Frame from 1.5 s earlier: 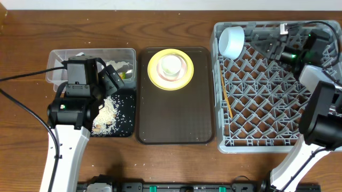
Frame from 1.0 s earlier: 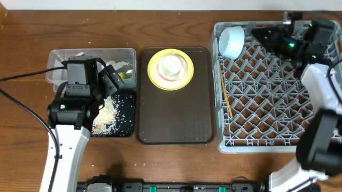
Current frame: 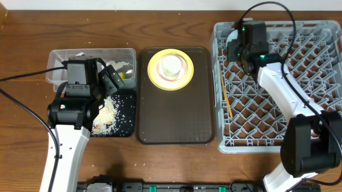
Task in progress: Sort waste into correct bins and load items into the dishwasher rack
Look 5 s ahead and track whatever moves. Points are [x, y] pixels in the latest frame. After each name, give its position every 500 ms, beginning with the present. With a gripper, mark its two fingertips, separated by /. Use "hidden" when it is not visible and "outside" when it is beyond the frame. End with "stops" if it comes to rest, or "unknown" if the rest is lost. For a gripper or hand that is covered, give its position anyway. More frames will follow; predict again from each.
robot's right gripper: [234, 45]/[239, 45] [238, 44]/[244, 43] [238, 44]/[247, 44] [251, 50]/[251, 50] [238, 54]/[239, 54] [179, 69]/[184, 66] [161, 76]/[167, 70] [163, 76]/[170, 69] [168, 77]/[175, 70] [171, 74]/[172, 73] [171, 70]/[171, 70]

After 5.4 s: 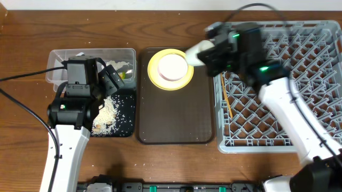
white cup: [199, 53] [212, 62] [212, 68] [214, 70] [230, 61] [232, 74] [232, 75] hidden hidden hidden [232, 75]
robot's right gripper: [199, 56]/[199, 56] [220, 59]/[220, 59] [220, 66]/[220, 66] [224, 68]/[224, 68] [235, 74]/[235, 74] [243, 84]/[243, 84] [246, 81]/[248, 82] [212, 72]/[214, 72] [159, 82]/[165, 76] [162, 83]/[170, 74] [166, 79]/[168, 77]

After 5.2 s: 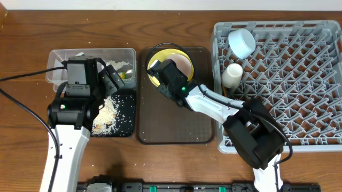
pale pink bowl: [177, 67] [189, 74] [202, 81] [216, 87] [234, 91] [240, 94] [242, 92] [241, 90] [237, 87] [231, 93] [236, 94]
robot's right gripper: [166, 78]/[168, 76] [168, 77]/[168, 77] [181, 77]/[181, 77] [210, 87]/[210, 87] [235, 86]/[235, 86] [248, 91]/[248, 91] [249, 88]/[249, 88] [251, 84]/[251, 84] [236, 79]/[236, 79] [235, 85]/[235, 85] [245, 86]/[245, 86]

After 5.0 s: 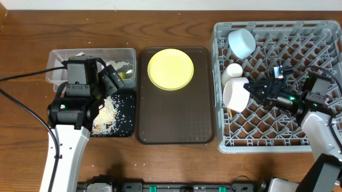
pale pink bowl: [236, 94] [241, 96] [245, 98] [246, 98] [246, 99] [247, 99] [245, 98] [241, 96] [237, 95] [236, 91] [236, 92]
robot's right gripper: [245, 86]/[245, 86] [252, 82]/[253, 86] [255, 81]/[260, 90] [260, 78]/[267, 88] [263, 102]/[263, 102] [264, 112]/[264, 112] [258, 117]/[258, 117] [249, 107]/[249, 107] [242, 102]/[243, 102] [241, 95]/[241, 95] [238, 93]/[238, 93]

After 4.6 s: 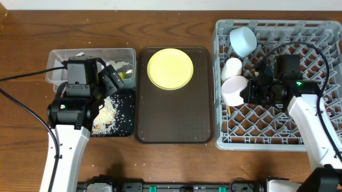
pale pink bowl: [236, 91] [236, 92] [237, 93] [239, 94] stops
robot's right gripper: [241, 94]/[241, 94] [237, 92]/[237, 92] [245, 88]/[245, 88] [254, 88]/[256, 88] [221, 88]/[228, 88] [218, 94]/[225, 93] [219, 95]/[224, 94] [219, 93]/[223, 92] [218, 93]/[222, 93] [220, 96]/[221, 96] [218, 97]/[224, 96]

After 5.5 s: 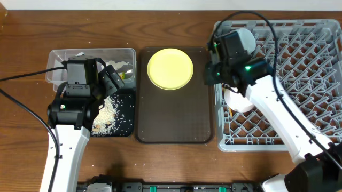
yellow plate: [170, 69] [170, 69] [170, 69] [170, 69] [170, 73] [168, 77] [168, 79] [168, 78] [183, 63] [258, 62] [319, 61]
robot's right gripper: [203, 71]/[209, 70] [189, 62]/[196, 60] [185, 63]/[194, 61] [189, 68]/[194, 67] [191, 70]/[191, 70] [188, 74]/[192, 73] [188, 73]/[191, 72] [189, 73]/[189, 73] [207, 50]/[207, 50] [302, 57]/[302, 57] [325, 64]/[325, 64]

